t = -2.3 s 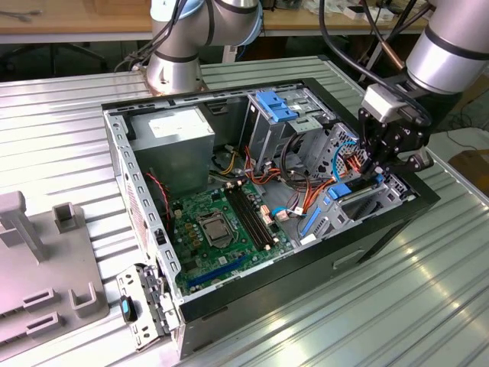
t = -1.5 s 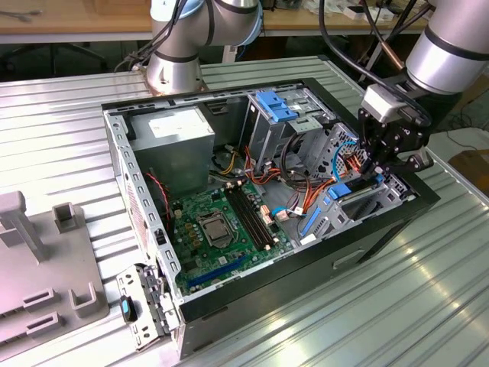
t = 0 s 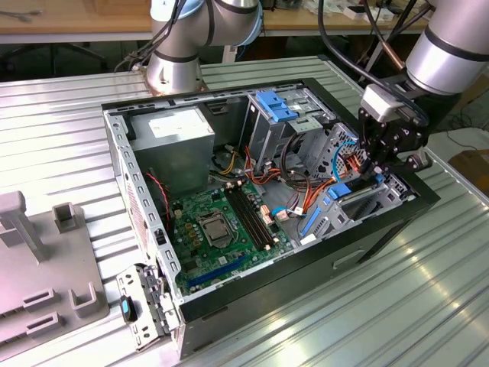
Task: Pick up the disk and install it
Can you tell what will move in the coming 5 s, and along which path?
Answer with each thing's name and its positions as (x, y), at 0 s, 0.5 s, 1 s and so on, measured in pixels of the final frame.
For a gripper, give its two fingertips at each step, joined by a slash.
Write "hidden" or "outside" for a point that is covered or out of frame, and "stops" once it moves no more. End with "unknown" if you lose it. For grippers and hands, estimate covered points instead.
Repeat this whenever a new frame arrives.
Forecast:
gripper: (367, 170)/(370, 173) (366, 170)/(369, 173) (366, 171)/(368, 174) (365, 171)/(367, 175) (364, 171)/(367, 175) (368, 163)/(373, 170) (371, 166)/(371, 166) (371, 166)/(371, 166) (372, 164)/(373, 164) (378, 156)/(378, 156) (375, 155)/(375, 156)

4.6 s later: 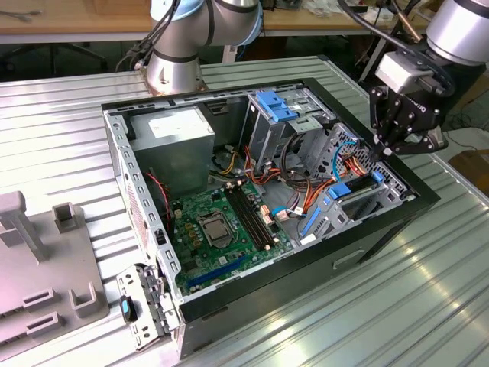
gripper: (378, 155)/(378, 155) (375, 155)/(375, 155) (378, 144)/(378, 145) (373, 139)/(373, 139) (369, 134)/(369, 135) (365, 132)/(369, 136) (361, 132)/(367, 138) (359, 136)/(365, 142) (360, 140)/(363, 143) stops

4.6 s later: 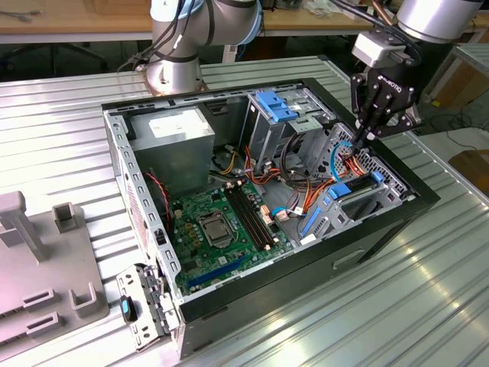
gripper: (360, 141)/(362, 143) (360, 141)/(362, 143) (360, 141)/(365, 146) (365, 146)/(371, 151) (366, 146)/(372, 151) (366, 146)/(372, 151) (365, 146)/(371, 151) (367, 146)/(373, 151) (369, 148)/(371, 150) (367, 149)/(370, 151) (367, 151)/(370, 154)

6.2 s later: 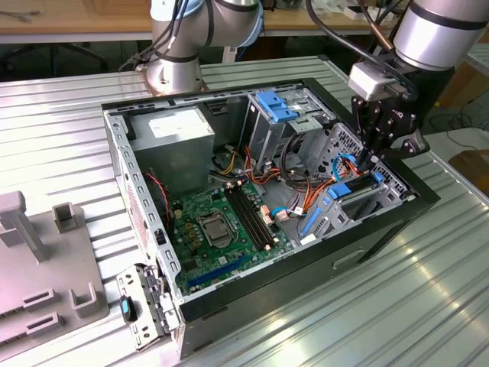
gripper: (365, 162)/(367, 164) (362, 163)/(365, 166) (363, 165)/(365, 167) (363, 167)/(366, 169) (360, 168)/(363, 171) stops

